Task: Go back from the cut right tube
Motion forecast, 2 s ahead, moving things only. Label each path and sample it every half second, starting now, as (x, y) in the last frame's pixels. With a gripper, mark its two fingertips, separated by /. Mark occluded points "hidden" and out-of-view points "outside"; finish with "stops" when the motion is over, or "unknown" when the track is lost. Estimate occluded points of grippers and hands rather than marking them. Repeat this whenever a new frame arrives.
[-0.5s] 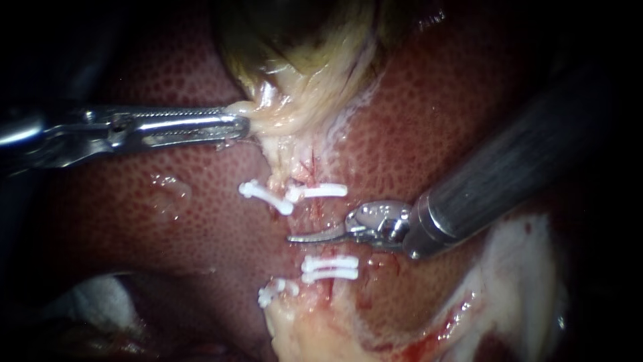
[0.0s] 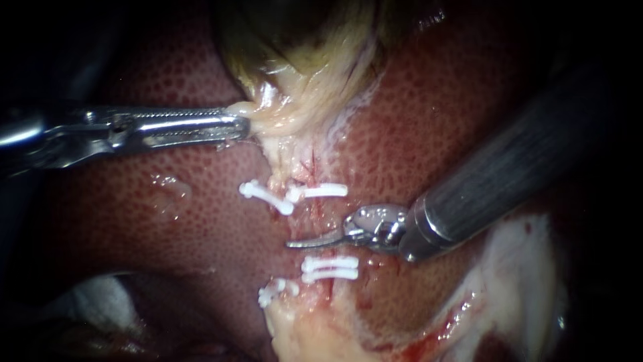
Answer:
left gripper: (247, 121)/(248, 132) (247, 121)/(248, 132) (247, 121)/(248, 132) (245, 119)/(246, 130) (269, 133)/(270, 142)
right gripper: (286, 243)/(286, 245) (288, 234)/(292, 267) (318, 241)/(331, 279) (380, 201)/(388, 245) (384, 191)/(390, 239)

